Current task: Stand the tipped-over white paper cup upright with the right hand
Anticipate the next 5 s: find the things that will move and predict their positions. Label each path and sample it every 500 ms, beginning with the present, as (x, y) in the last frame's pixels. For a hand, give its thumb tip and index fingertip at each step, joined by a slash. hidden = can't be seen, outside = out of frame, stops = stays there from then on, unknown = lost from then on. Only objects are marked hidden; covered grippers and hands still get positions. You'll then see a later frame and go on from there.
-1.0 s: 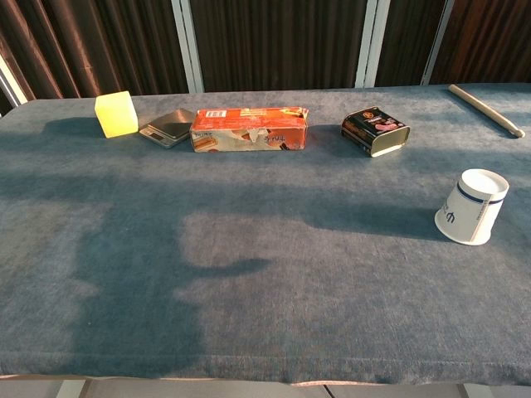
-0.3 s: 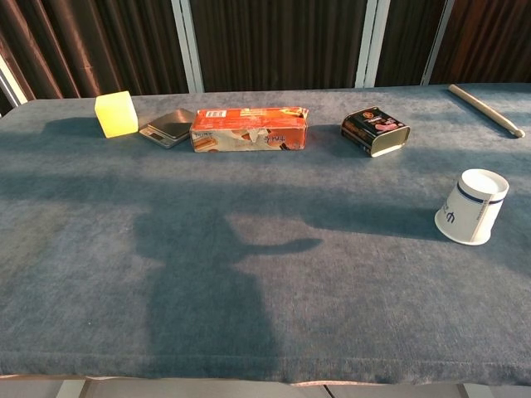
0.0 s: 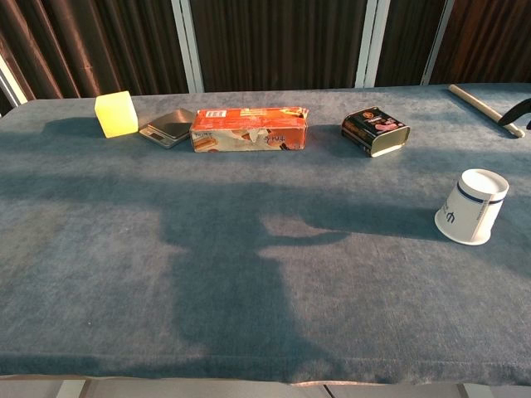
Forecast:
white paper cup: (471, 207) (471, 207) (472, 206) (442, 189) (414, 197) (416, 210) (421, 218) (424, 215) (423, 213) (420, 208) (408, 191)
right robot hand: (529, 176)/(498, 124) (501, 209)/(471, 158) (495, 208)/(481, 174) (470, 193)/(456, 155) (442, 201)/(429, 163) (444, 215)/(429, 177) (451, 228)/(425, 178) (460, 238)/(410, 158) (442, 236)/(394, 179) (424, 228)/(400, 187) (410, 204)/(394, 163)

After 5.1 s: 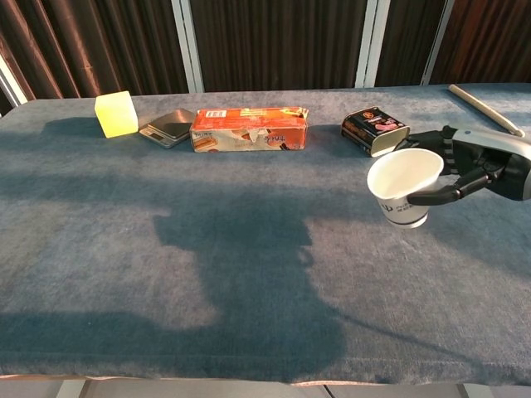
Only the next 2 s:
white paper cup: (405, 187) (404, 219) (411, 213) stops
right robot hand: (407, 198)/(392, 158) (413, 236)/(391, 190) (426, 230)/(383, 168) (449, 225)/(397, 133) outside

